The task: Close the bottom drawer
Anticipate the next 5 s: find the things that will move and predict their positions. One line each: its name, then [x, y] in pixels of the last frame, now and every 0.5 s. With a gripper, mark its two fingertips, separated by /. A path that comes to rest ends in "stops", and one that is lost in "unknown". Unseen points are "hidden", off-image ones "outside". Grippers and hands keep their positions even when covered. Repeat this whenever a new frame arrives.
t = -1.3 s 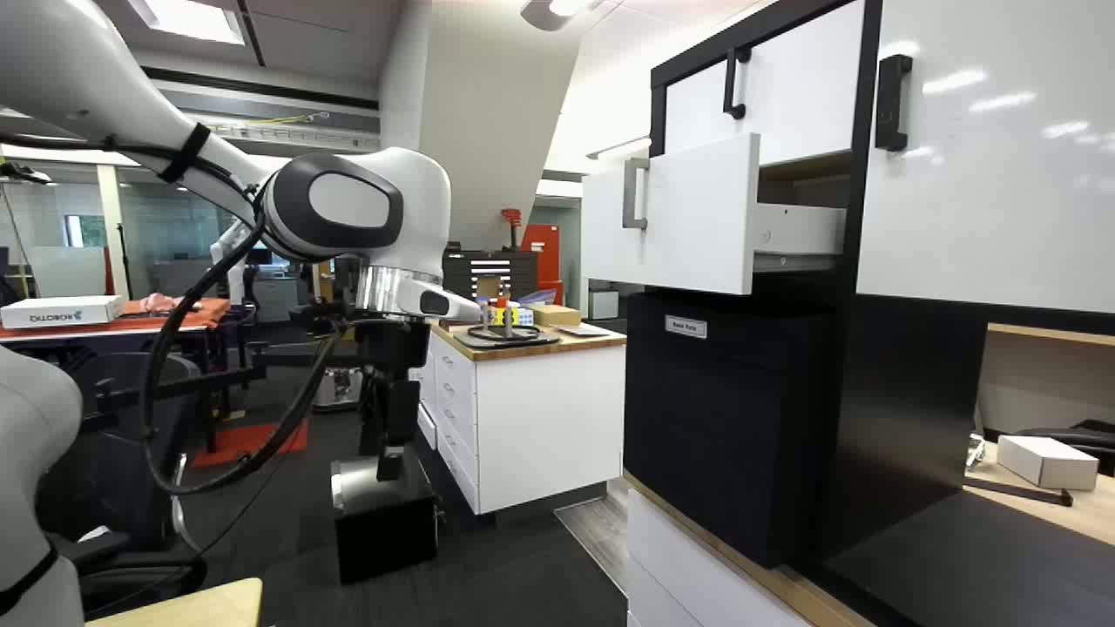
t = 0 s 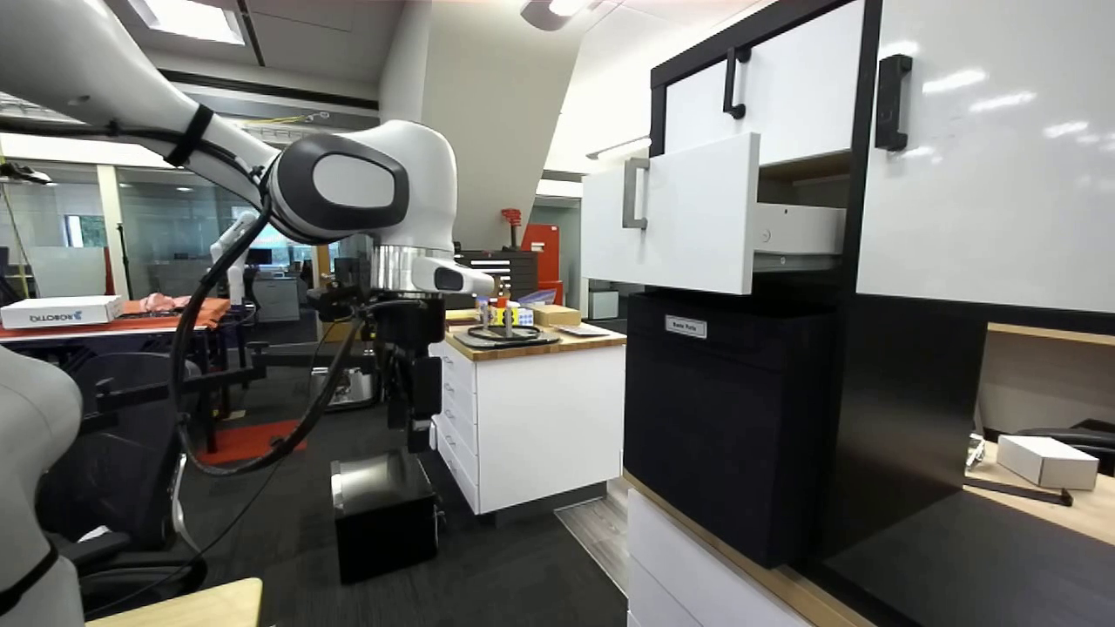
gripper: [419, 449]/[399, 428] [458, 381]/[435, 366] [499, 311]/[471, 306] [500, 308]/[472, 303] [516, 290]/[487, 289] [551, 231]/[522, 242] [592, 192]/[561, 206] [620, 181]/[587, 194] [638, 181]/[608, 194] [638, 189]/[624, 195] [631, 193]/[626, 195]

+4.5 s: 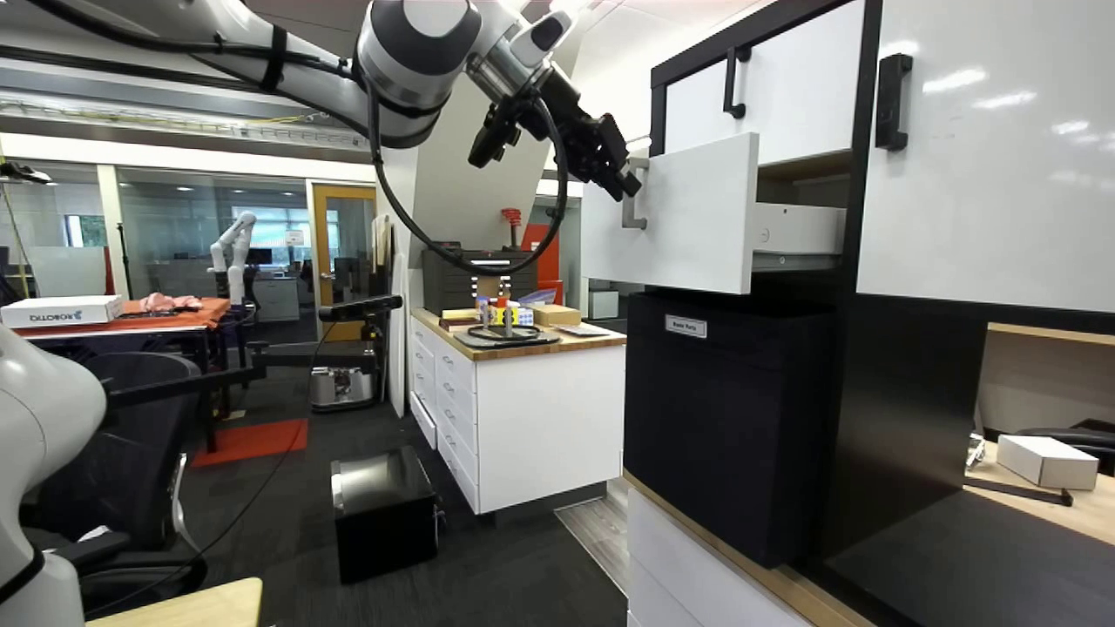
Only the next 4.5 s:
white drawer with grey handle: [697, 219] [695, 219] [708, 220] [724, 221] [743, 223] [754, 224] stops
gripper: [637, 190]/[624, 195] [631, 193]/[626, 196] [636, 194]/[630, 196] [667, 195]/[661, 197] [705, 198]/[699, 200] [727, 202]/[720, 204] [729, 202]/[720, 205] [732, 192]/[703, 207] [684, 211]/[647, 225] [665, 225]/[630, 238]

